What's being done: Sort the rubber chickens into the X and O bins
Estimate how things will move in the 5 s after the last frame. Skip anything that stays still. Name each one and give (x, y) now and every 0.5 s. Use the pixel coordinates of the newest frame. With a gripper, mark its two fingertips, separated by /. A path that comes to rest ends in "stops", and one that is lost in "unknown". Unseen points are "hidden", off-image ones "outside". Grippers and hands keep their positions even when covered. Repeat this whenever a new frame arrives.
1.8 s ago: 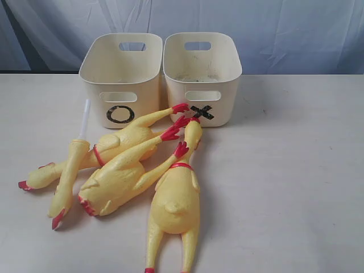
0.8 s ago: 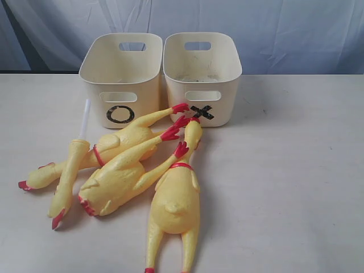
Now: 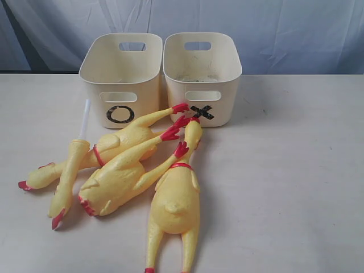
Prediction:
robot's left gripper: outside outside outside outside outside outside outside (23, 142)/(23, 142) (38, 142)/(59, 145) (59, 136)/(87, 143) (67, 134)/(94, 142)

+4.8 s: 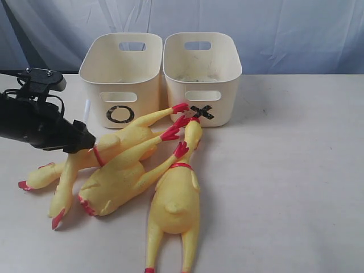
robot's left gripper: (67, 134)/(94, 141) (68, 136)/(94, 144) (67, 139)/(92, 150) (62, 124)/(87, 139) (52, 115)/(76, 136) (33, 127)/(47, 157) (41, 140)/(50, 170) (49, 152)/(57, 180) (52, 159)/(60, 186) (54, 167)/(58, 179) (55, 168)/(57, 178)

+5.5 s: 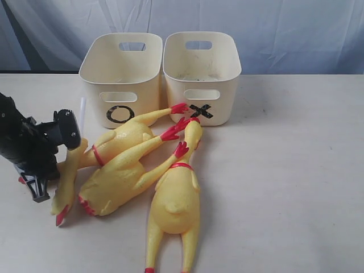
whole rubber chicken: (111, 146) (106, 148) (101, 148) (97, 145) (94, 140) (101, 130) (110, 112) (115, 92) (115, 76) (111, 41) (105, 9)
headless rubber chicken body: (124, 178) (124, 181) (126, 186) (127, 187) (125, 186) (127, 186) stops
rubber chicken head with white tube: (69, 175) (63, 175) (59, 174) (59, 176) (55, 176) (57, 177) (61, 178) (69, 181) (76, 184) stops
robot's left gripper: (52, 169)/(54, 179) (45, 169)/(46, 178) (32, 158)/(32, 167) (23, 146)/(23, 155) (17, 127)/(18, 135) (28, 107)/(29, 115) (40, 77)/(41, 85) (39, 45)/(41, 54) (37, 46)/(41, 55) (29, 20)/(35, 28) (31, 18)/(38, 23)

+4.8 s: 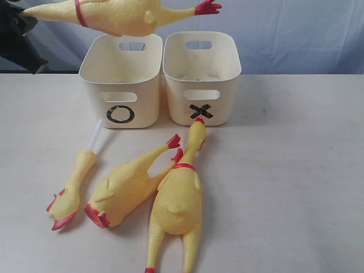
whole rubber chicken: (108, 15) (100, 1) (97, 20) (81, 25) (87, 33) (100, 47) (108, 49) (111, 59) (114, 68) (114, 75) (113, 77)
robot's left gripper: (29, 15)/(36, 22) (43, 19)/(50, 23) (33, 52)/(40, 55) (18, 61)/(26, 64) (35, 71)/(43, 71) (67, 79)/(74, 77) (81, 84)/(88, 82) (81, 84)/(88, 82) (79, 84)/(93, 81) (80, 81)/(97, 77) (76, 65)/(104, 59)

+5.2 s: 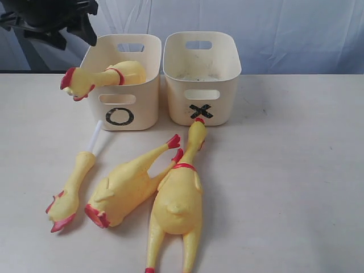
robot's left gripper: (65, 45)/(94, 41) (30, 6)/(30, 6) outside outside outside outside outside outside outside stops
robot's right gripper: outside outside outside outside outside outside outside outside outside (338, 127)/(338, 127) (260, 135)/(260, 135)

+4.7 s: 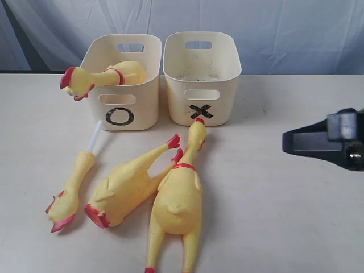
headless rubber chicken body: (129, 185) (129, 185) (129, 185) (129, 185) (129, 185) (129, 185) (126, 184) (118, 176) (108, 160) (88, 132) (75, 81)
robot's right gripper: (289, 140)/(289, 140) (232, 137)/(232, 137) (169, 159)/(177, 141) (150, 179)/(153, 146) (152, 174)/(151, 143) (146, 168)/(146, 138) (147, 176)/(145, 149) (147, 167)/(146, 159) (140, 154)/(142, 146) (128, 138)/(131, 131) (114, 105)/(119, 99)

